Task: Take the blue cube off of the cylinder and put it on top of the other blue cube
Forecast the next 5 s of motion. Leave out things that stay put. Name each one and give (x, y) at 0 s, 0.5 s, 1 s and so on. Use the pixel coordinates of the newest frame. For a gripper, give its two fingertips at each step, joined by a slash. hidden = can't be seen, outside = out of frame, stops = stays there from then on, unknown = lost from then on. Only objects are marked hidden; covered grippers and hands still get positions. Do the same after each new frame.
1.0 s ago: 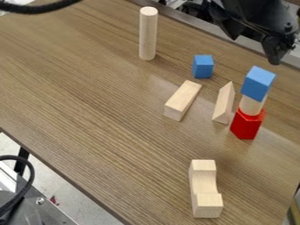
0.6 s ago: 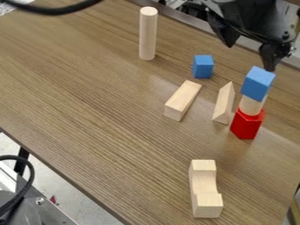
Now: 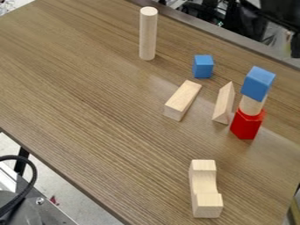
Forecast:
blue cube: (258, 84) (258, 84) (258, 84) (258, 84) (260, 85) (256, 49) (226, 34) (213, 40) (206, 47) (203, 52) (205, 50)
black robot gripper: (255, 39)/(296, 58) (250, 53)/(290, 74) (241, 70)/(280, 90) (242, 75)/(279, 94) (249, 76)/(277, 91) (245, 42)/(273, 54) (217, 29)/(243, 37) (204, 36)/(228, 45) (197, 42)/(219, 52) (195, 46)/(216, 56) (196, 42)/(218, 52)

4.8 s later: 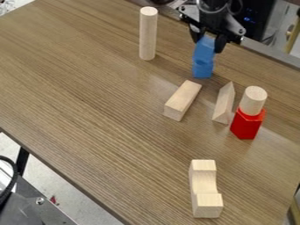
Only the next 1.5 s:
black robot gripper: (197, 43)/(217, 53) (194, 40)/(219, 52) (190, 37)/(220, 50) (186, 22)/(220, 37)

